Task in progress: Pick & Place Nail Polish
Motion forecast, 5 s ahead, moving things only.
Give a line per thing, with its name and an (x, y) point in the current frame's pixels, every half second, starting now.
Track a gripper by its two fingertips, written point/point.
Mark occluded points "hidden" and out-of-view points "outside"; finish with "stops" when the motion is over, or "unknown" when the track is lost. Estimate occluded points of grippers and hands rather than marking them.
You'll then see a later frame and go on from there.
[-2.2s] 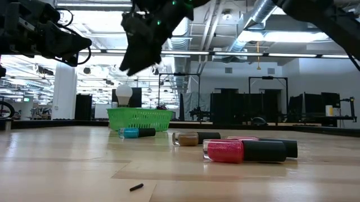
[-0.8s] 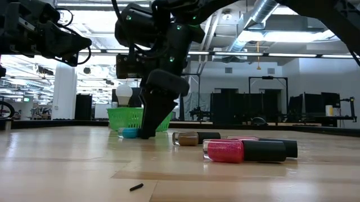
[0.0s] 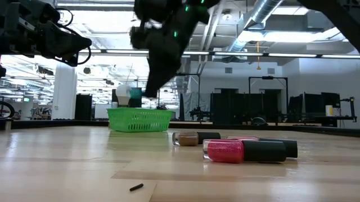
blue nail polish bottle: (142, 93) (155, 76) (155, 102) hidden hidden hidden hidden hidden hidden hidden hidden
robot's right gripper: (147, 98)/(148, 98) (155, 80)/(157, 81) (151, 103)/(153, 103) (152, 116)/(154, 116) (151, 115)/(156, 116) (150, 75)/(158, 78) (180, 68)/(178, 73) (213, 104)/(204, 108) (210, 128)/(203, 127) (202, 141)/(198, 138) (198, 128)/(195, 126)

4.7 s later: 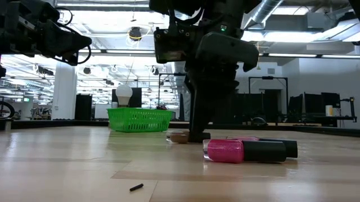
brown nail polish bottle: (188, 137) (191, 137) (185, 136) (183, 136) (171, 132) (147, 107) (136, 85) (139, 88) (143, 105) (143, 105) hidden
robot's right gripper: (201, 137)/(198, 135) (196, 129)/(194, 126) (201, 149)/(198, 144) (200, 150)/(199, 149) (189, 143)/(189, 142) (168, 127)/(169, 127) (135, 68)/(137, 69) (141, 89)/(144, 89) (143, 108)/(146, 108) (145, 110)/(147, 110) (143, 116)/(146, 116)

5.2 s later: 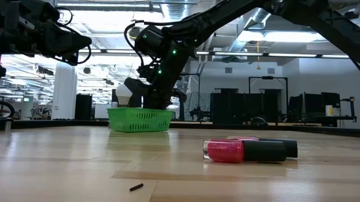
robot's right gripper: (144, 118)/(147, 118) (141, 113)/(150, 113) (174, 49)/(180, 54) (307, 38)/(306, 55) outside outside outside outside outside outside outside

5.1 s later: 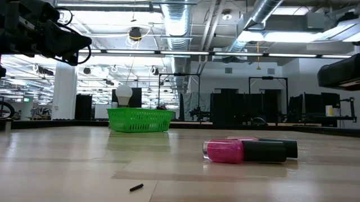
beige nail polish bottle: hidden (323, 108) (225, 75) (135, 63) (114, 88) (117, 98) hidden hidden hidden hidden hidden
robot's right gripper: outside outside (205, 72)/(203, 73) (128, 55)/(130, 56) (107, 87)/(109, 88) (114, 95)/(116, 96) (114, 110)/(117, 111) (113, 110)/(119, 111) (135, 64)/(143, 70) (220, 15)/(222, 28) (293, 73)/(283, 85)

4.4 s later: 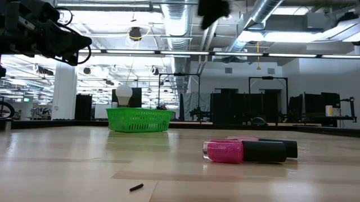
light pink nail polish bottle: (262, 148) (262, 148) (262, 148) (262, 148) (262, 148) (262, 147) (262, 147) (260, 146) (254, 146) (213, 115) (161, 74)
robot's right gripper: (199, 19)/(202, 30) (284, 46)/(277, 64) (270, 108)/(260, 112) (273, 120)/(264, 121) (278, 138)/(271, 138) (269, 136)/(264, 140) (279, 154)/(275, 154) (278, 156)/(270, 153) (284, 158)/(280, 157) (257, 130)/(255, 131) (166, 76)/(168, 77)

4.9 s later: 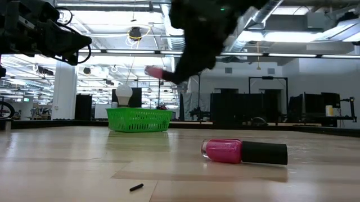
light pink nail polish bottle: (163, 74) (153, 76) (144, 78) (137, 79) hidden hidden hidden (144, 108) hidden hidden hidden
robot's right gripper: (177, 82)/(177, 83) (157, 64)/(159, 65) (147, 78)/(149, 78) (144, 86)/(145, 86) (151, 97)/(151, 96) (155, 112)/(154, 110) (154, 114)/(153, 112) (153, 112)/(151, 109) (160, 114)/(157, 112) (163, 112)/(160, 109) (164, 86)/(162, 83)

